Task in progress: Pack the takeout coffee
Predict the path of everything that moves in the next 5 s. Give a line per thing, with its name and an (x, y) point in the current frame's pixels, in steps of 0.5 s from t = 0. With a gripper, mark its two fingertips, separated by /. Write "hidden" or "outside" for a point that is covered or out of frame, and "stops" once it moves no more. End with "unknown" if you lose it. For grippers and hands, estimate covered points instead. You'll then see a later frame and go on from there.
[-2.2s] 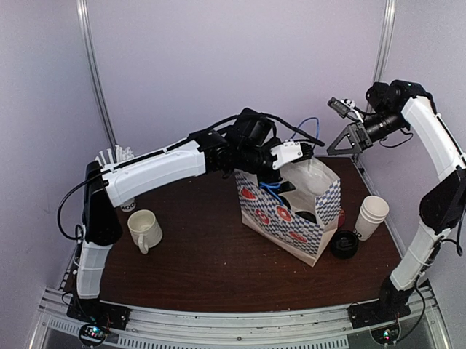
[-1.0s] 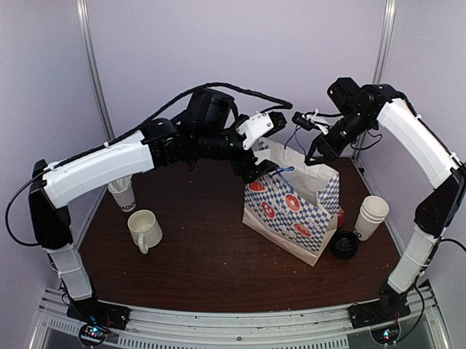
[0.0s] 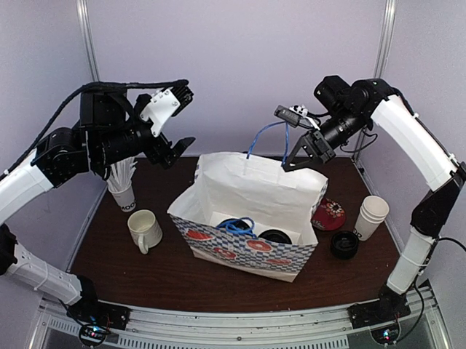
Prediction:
paper cup for straws: (124, 197) (124, 197) (124, 197) (124, 197) (124, 197) (122, 196) (121, 196) (119, 196) (125, 188) stops
white wrapped straw: (122, 177) (122, 177) (122, 177) (122, 177) (122, 177) (120, 176) (121, 176) (112, 195) (121, 204) (129, 201) (131, 201)
white wrapped straw: (121, 179) (121, 179) (121, 179) (121, 179) (121, 179) (119, 177) (121, 178) (112, 196) (119, 204) (126, 203) (127, 203)
white wrapped straw: (124, 179) (124, 179) (124, 179) (124, 179) (124, 179) (122, 177) (124, 179) (113, 195) (117, 203) (125, 203) (125, 204)
robot's left gripper: (167, 108)/(193, 140) (129, 114)/(158, 137) (81, 155)/(102, 157) (97, 176)/(112, 176) (104, 176)/(112, 176) (104, 170)/(106, 170) (98, 160)/(99, 160) (98, 169)/(99, 169) (110, 168)/(110, 168) (111, 179)/(111, 179) (108, 190)/(109, 190)
robot's right gripper: (285, 169)/(285, 169) (271, 180)/(272, 179) (311, 154)/(315, 149) (330, 173)/(338, 167) (329, 169)/(338, 163) (329, 169)/(338, 163) stops

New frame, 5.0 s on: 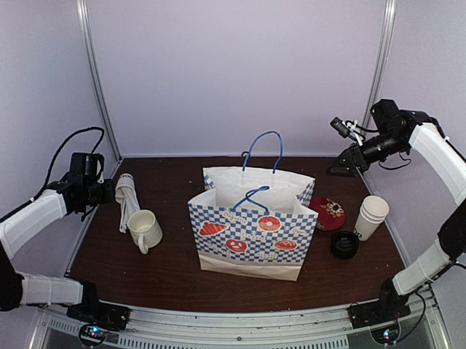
paper cup for straws: (125, 187) (129, 185) (133, 184) (132, 184) (132, 184) (132, 184) (132, 184) (133, 183) (134, 182) (135, 178) (140, 174)
white wrapped straw: (130, 201) (135, 199) (146, 198) (147, 198) (148, 198) (148, 198) (148, 198) (151, 196) (153, 196) (157, 195) (163, 192)
white wrapped straw: (127, 203) (129, 201) (130, 201) (129, 202) (129, 202) (129, 202) (129, 202) (131, 202) (129, 198) (128, 192) (130, 185)
white wrapped straw: (125, 204) (127, 201) (128, 203) (127, 203) (127, 204) (127, 204) (127, 203) (130, 202) (127, 198) (127, 190) (129, 186)
robot's left gripper: (108, 191)/(108, 191) (116, 191)/(116, 191) (117, 213)/(121, 212) (111, 209)/(124, 208) (115, 176)/(127, 181) (121, 179)/(130, 187) (120, 179)/(129, 187) (123, 184)/(127, 187) (124, 181)/(125, 181) (126, 178)/(127, 178) (132, 176)/(133, 176)
robot's right gripper: (327, 172)/(336, 165) (327, 172)/(335, 165) (327, 172)/(335, 165) (327, 173)/(335, 165) (326, 173)/(334, 165) (326, 177)/(333, 169) (323, 178)/(331, 171) stops

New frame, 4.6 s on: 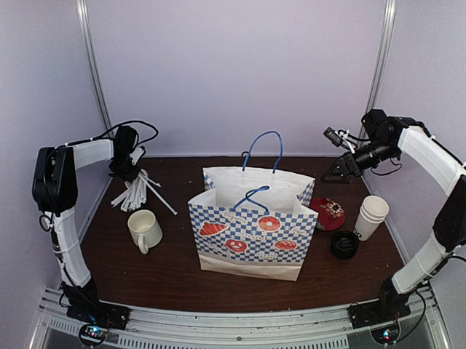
paper cup for straws: (136, 177) (141, 174) (148, 192) (148, 194) (147, 196) (148, 198) (144, 198) stops
white wrapped straw: (158, 195) (164, 191) (169, 198) (174, 197) (178, 196) (182, 195) (182, 202) stops
white wrapped straw: (129, 190) (130, 184) (133, 191) (138, 188) (144, 186) (149, 183) (142, 185) (132, 189) stops
white wrapped straw: (127, 188) (130, 185) (129, 195) (135, 191) (142, 188) (148, 184) (141, 185) (131, 190) stops
robot's left gripper: (128, 177)/(128, 177) (133, 176)/(133, 176) (135, 191)/(135, 191) (130, 197)/(130, 197) (130, 200)/(137, 199) (136, 191)/(144, 189) (129, 188)/(137, 188) (124, 186)/(132, 186) (109, 162)/(120, 162) (103, 167)/(112, 167) (111, 171)/(119, 171)

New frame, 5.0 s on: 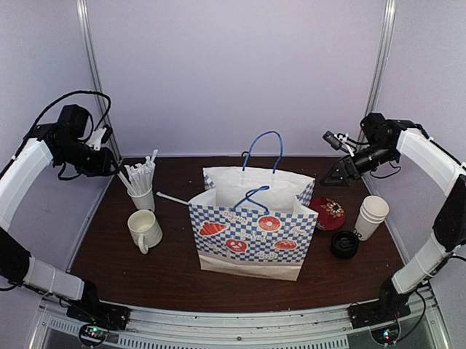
white wrapped straw: (132, 189) (132, 189) (127, 181) (121, 148) (150, 109) (220, 132) hidden hidden hidden hidden hidden
white wrapped straw: (130, 190) (130, 190) (130, 190) (128, 189) (127, 188) (127, 188) (127, 188) (127, 188) (127, 188) (128, 189) (104, 124)
robot's left gripper: (111, 172)/(119, 171) (114, 173)/(117, 172) (111, 160)/(111, 160) (86, 125)/(86, 125) (121, 85)/(121, 85) (194, 102)/(194, 102) (214, 143)/(226, 147) (94, 164)/(109, 165) (101, 170)/(111, 168) (111, 170)/(111, 170) (79, 103)/(79, 103)

